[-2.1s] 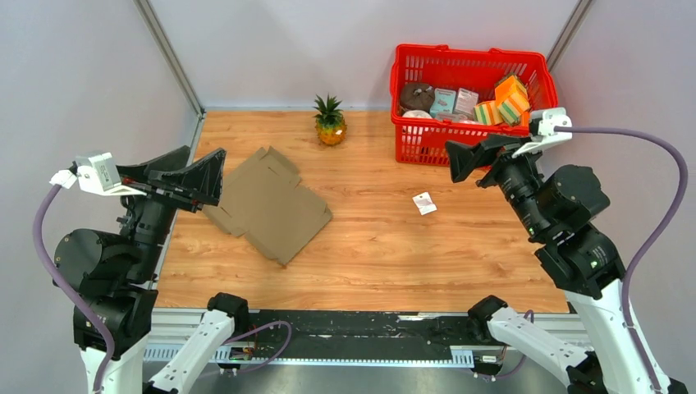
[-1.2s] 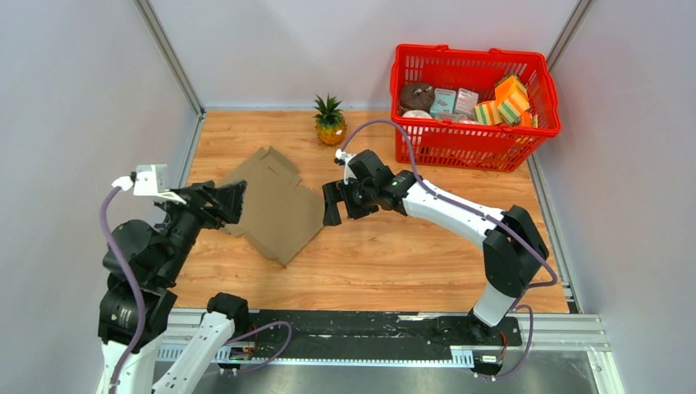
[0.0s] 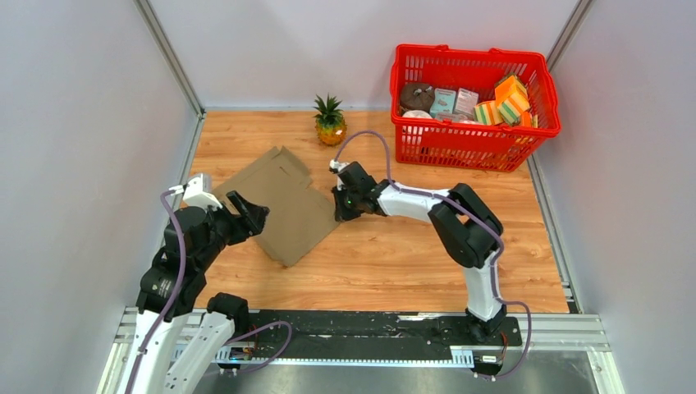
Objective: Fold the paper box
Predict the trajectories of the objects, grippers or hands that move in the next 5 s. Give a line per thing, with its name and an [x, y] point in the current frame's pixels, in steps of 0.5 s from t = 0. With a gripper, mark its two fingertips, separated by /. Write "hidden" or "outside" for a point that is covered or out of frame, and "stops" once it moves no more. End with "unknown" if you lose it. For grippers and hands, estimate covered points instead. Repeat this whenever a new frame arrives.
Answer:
brown cardboard box: [277, 205] [313, 208] [339, 210] [340, 210] [341, 209] [340, 219] [343, 232] [344, 237] [345, 241] [350, 244] [347, 226]
robot's left gripper: [245, 215]/[267, 207] [263, 223]/[284, 212] [279, 212]/[289, 206] [288, 199]/[298, 192] [293, 192]/[293, 192] [296, 191]/[296, 191] [305, 200]/[305, 200] [309, 204]/[309, 204] [311, 202]/[311, 202] [306, 204]/[309, 206] [289, 166]/[296, 168]
robot's right gripper: [338, 217]/[339, 217] [388, 239]/[397, 239] [373, 237]/[401, 231] [378, 236]/[406, 228] [371, 234]/[397, 223] [340, 187]/[362, 174] [344, 183]/[353, 169] [345, 191]/[347, 180] [346, 188]/[346, 182] [350, 189]/[350, 189] [353, 176]/[353, 176]

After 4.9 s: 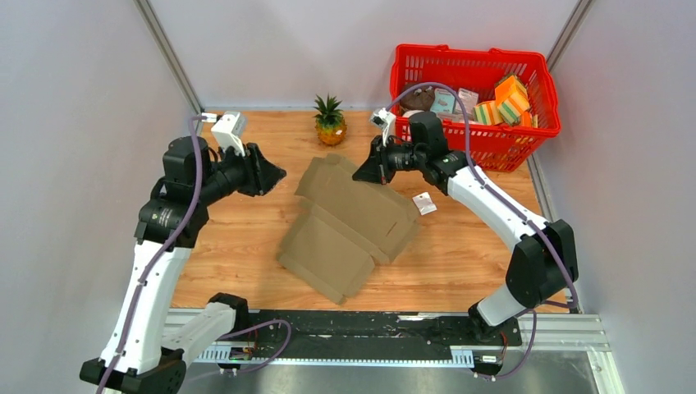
robot's left gripper: [277, 169]/[287, 171] [313, 148]/[318, 149] [332, 163]/[334, 164] [344, 176]/[348, 178] [284, 196]/[295, 197] [282, 202]/[289, 201] [301, 201]/[302, 200] [313, 209]/[315, 209] [307, 169]/[322, 173] [335, 169]/[345, 174] [335, 171]/[337, 172]

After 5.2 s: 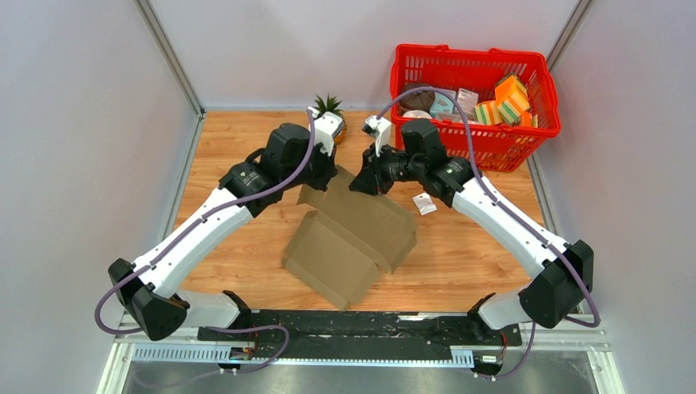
brown cardboard box: [350, 236] [343, 236] [337, 235] [335, 234] [336, 232] [350, 231] [356, 231] stops
robot's left gripper: [336, 170]/[336, 170] [321, 177]/[321, 177] [313, 177]/[313, 177] [311, 176]/[311, 176] [308, 177]/[308, 177] [280, 197]/[299, 201] [277, 212]/[291, 213] [274, 223]/[288, 223] [298, 240]/[308, 239] [324, 241]/[325, 241] [323, 249]/[323, 249]
robot's right gripper: [350, 187]/[353, 184] [353, 162]/[380, 166] [355, 167]/[368, 194] [356, 175]/[359, 194] [350, 181]/[351, 188] [349, 182]/[349, 182] [349, 191]/[349, 191] stops

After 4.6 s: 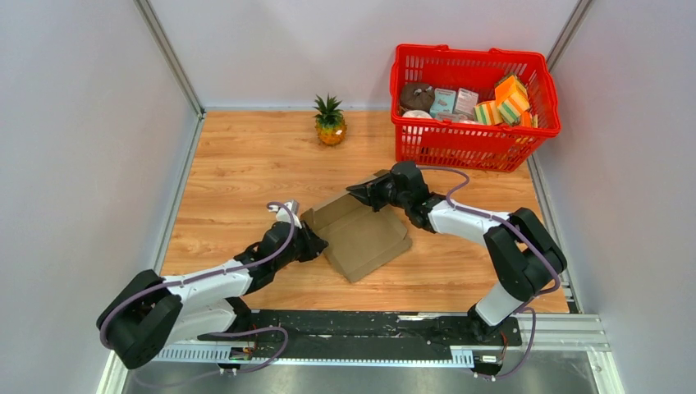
robot's left gripper: [326, 242]/[326, 242] [323, 247]/[323, 247] [314, 245]/[316, 245] [284, 231]/[296, 229] [299, 225]/[308, 226] [297, 221]/[306, 222] [287, 218]/[297, 218] [309, 211]/[317, 214] [309, 208]/[320, 212] [316, 206]/[325, 209] [318, 205]/[325, 207]

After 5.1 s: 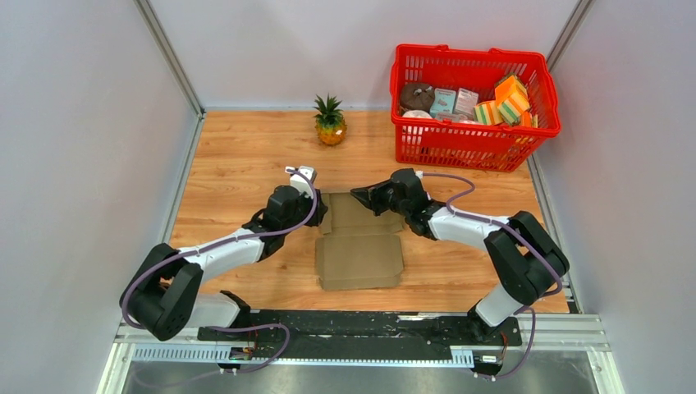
robot's left gripper: [318, 205]/[326, 207] [321, 207]/[321, 207] [320, 210]/[320, 210] [320, 210]/[320, 210] [315, 212]/[319, 214] [309, 218]/[318, 221] [315, 220]/[322, 223] [315, 213]/[315, 213] stops
robot's right gripper: [352, 191]/[352, 191] [353, 191]/[354, 194] [350, 194]/[363, 211] [358, 193]/[363, 206] [357, 190]/[357, 190] [358, 192]/[358, 192] [359, 196]/[359, 196] [354, 200]/[354, 200] [350, 202]/[350, 202] [363, 201]/[386, 214] [375, 197]/[401, 199]

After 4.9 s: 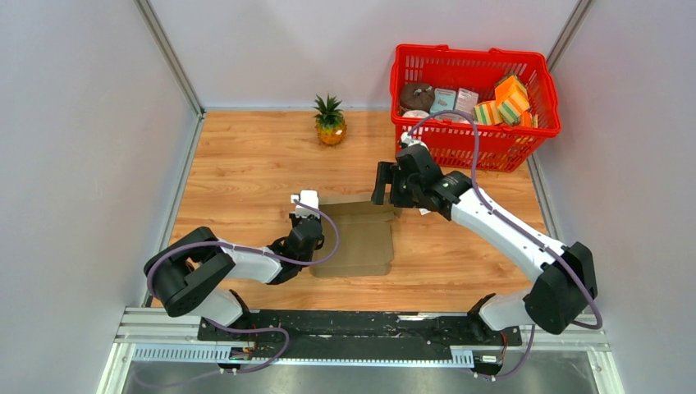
robot's right gripper: [374, 197]/[402, 199] [373, 196]/[390, 197] [381, 194]/[388, 197] [380, 192]/[380, 193] [385, 195]/[402, 200] [391, 224]/[392, 224] [399, 222]/[399, 222] [396, 222]/[396, 222] [388, 216]/[388, 216] [379, 220]/[379, 220] [389, 223]/[389, 223]

